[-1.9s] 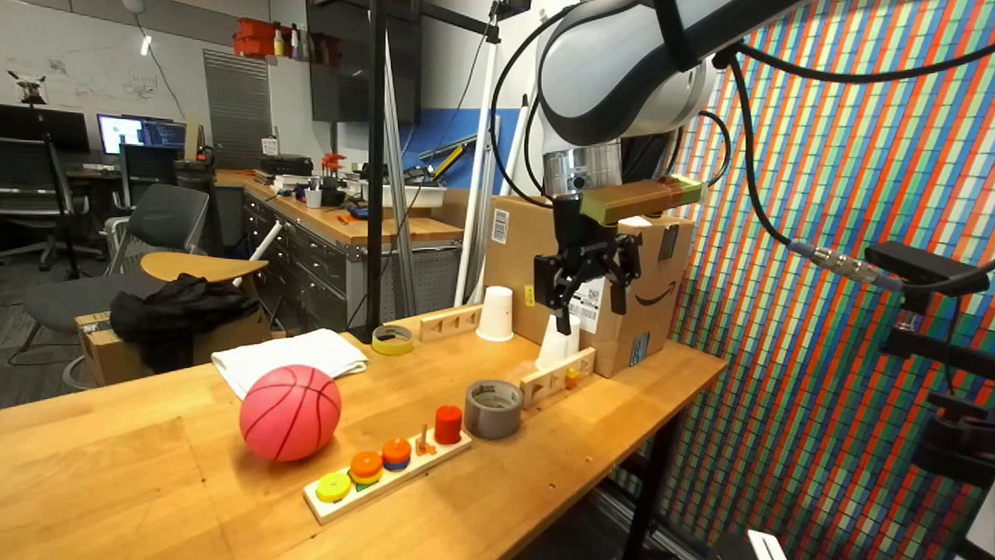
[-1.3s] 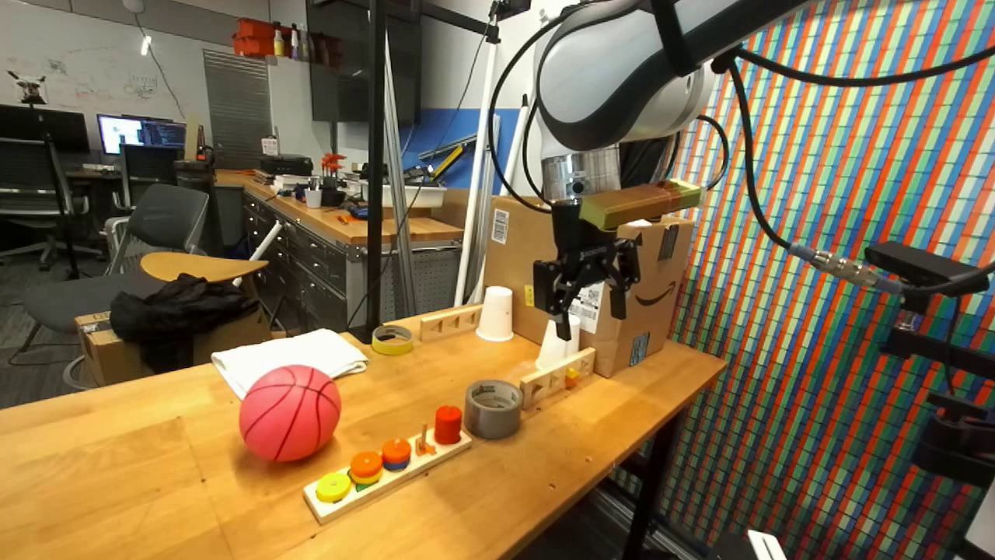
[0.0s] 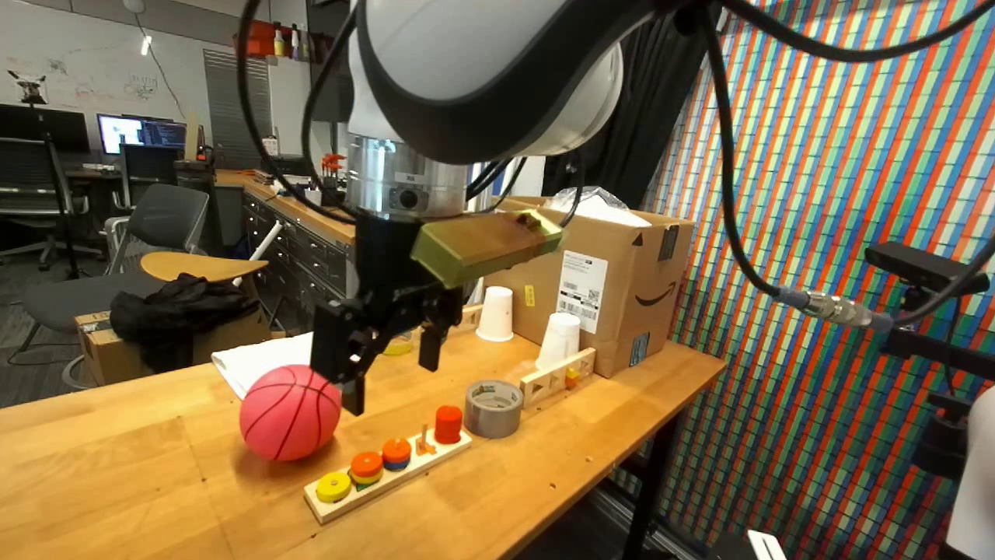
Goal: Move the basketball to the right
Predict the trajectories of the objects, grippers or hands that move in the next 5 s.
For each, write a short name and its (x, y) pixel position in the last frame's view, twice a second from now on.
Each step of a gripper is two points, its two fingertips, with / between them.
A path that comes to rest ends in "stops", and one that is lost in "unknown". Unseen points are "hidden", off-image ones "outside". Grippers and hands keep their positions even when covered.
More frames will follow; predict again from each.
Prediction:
pink basketball: (289, 412) (289, 412) (289, 412) (289, 412) (297, 409) (327, 396) (357, 383) (361, 379) (361, 377) (361, 376) hidden
gripper: (426, 366)/(358, 407) (309, 404)/(216, 457) (165, 406)/(28, 469) (121, 387)/outside (212, 389)/(129, 432) (304, 362)/(240, 396) (395, 314)/(356, 345) (423, 297)/(391, 331) (418, 259)/(387, 298) (367, 273)/(316, 318) (228, 391)/(138, 468)

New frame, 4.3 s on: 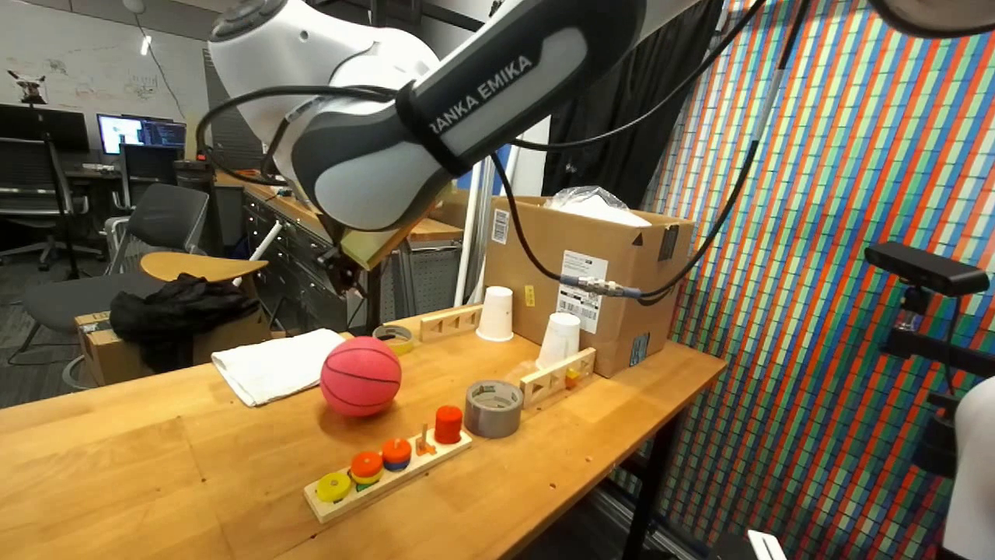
pink basketball: (361, 376) hidden hidden hidden (233, 390) (248, 390) (273, 390) (270, 389) (235, 386) (241, 387) (279, 388)
gripper: (403, 251)/(363, 292) (300, 330)/(230, 387) (174, 443)/(74, 540) (137, 494)/outside (104, 519)/outside (123, 488)/outside (94, 474)/outside (85, 434)/(2, 519) (136, 416)/(77, 484) (166, 376)/(117, 432) (270, 339)/(237, 382)

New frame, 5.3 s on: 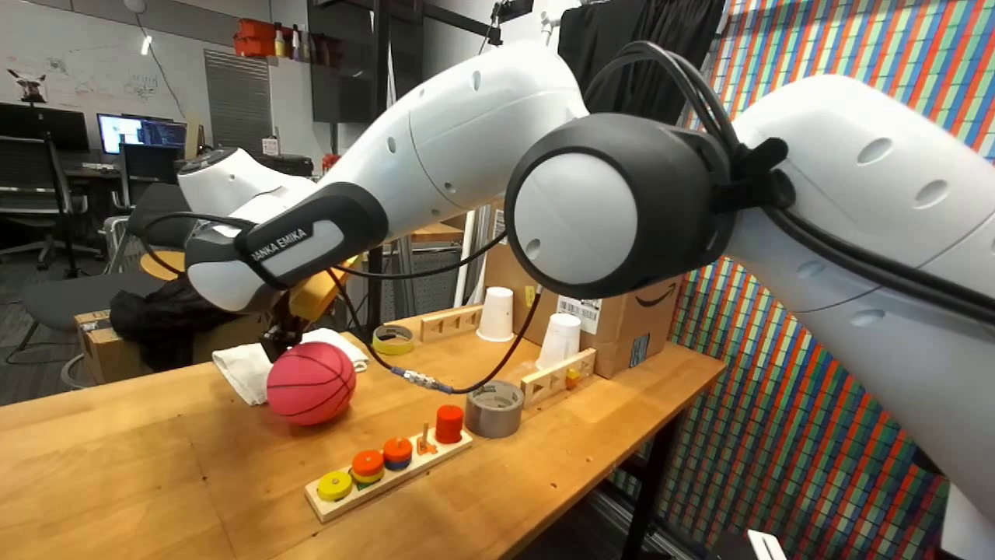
pink basketball: (311, 383) (365, 361) (386, 345) (396, 344) (396, 341) (395, 341) (395, 341) (397, 340) (398, 339) (408, 338) (455, 331)
gripper: (330, 329)/(303, 367) (403, 275)/(384, 311) (395, 257)/(370, 295) (326, 296)/(287, 341) (336, 341)/(296, 391) (330, 348)/(288, 399) (313, 349)/(272, 397) (308, 342)/(269, 386) (329, 344)/(293, 385) (375, 333)/(343, 369) (475, 285)/(448, 316)

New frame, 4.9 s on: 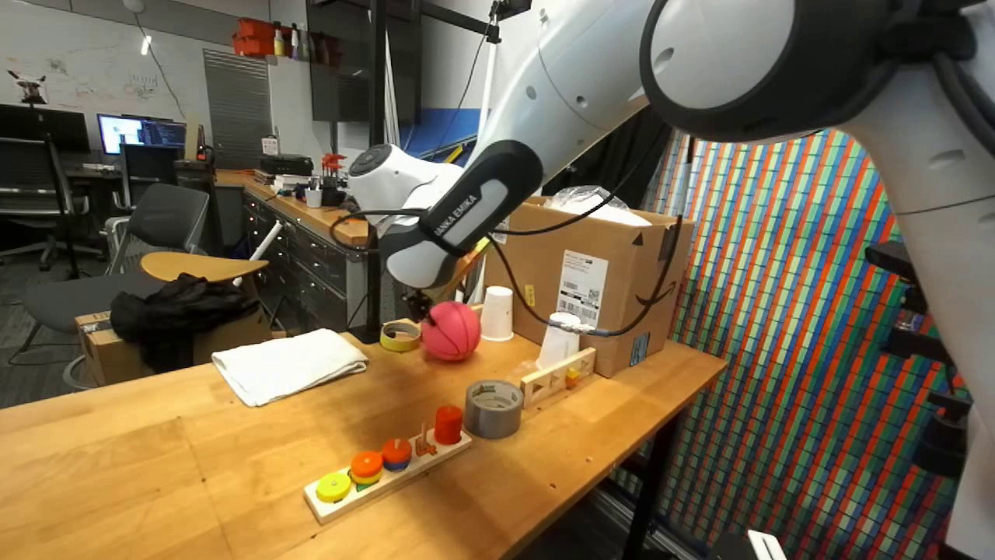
pink basketball: (451, 331) (485, 329) (488, 326) (481, 324) stops
gripper: (458, 291)/(431, 323) (521, 277)/(494, 309) (493, 298)/(464, 337) (462, 319)/(432, 362) (421, 339)/(387, 387) (398, 347)/(364, 394) (383, 328)/(351, 369) (407, 320)/(378, 355) (437, 309)/(409, 341) (460, 317)/(432, 347) (486, 319)/(459, 348)

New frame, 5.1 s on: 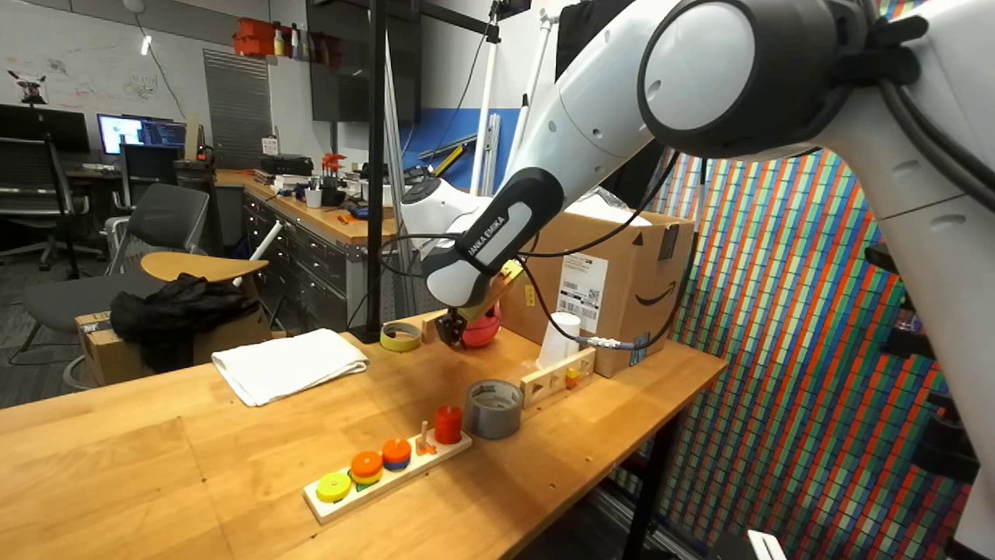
pink basketball: (474, 320) (480, 320) (467, 319) (458, 321) (457, 322) (457, 322) (458, 322) (476, 320) (496, 321) (493, 331) (489, 341)
white paper cup: (493, 310) hidden (482, 306) (482, 306) (482, 306) (482, 306) (482, 306) (478, 305) stops
gripper: (491, 319)/(464, 347) (515, 317)/(488, 344) (514, 306)/(486, 333) (469, 287)/(437, 316) (405, 295)/(370, 330) (387, 314)/(353, 348) (417, 323)/(387, 352) (463, 321)/(434, 347) (555, 288)/(529, 315) (604, 283)/(576, 314) (605, 284)/(576, 316)

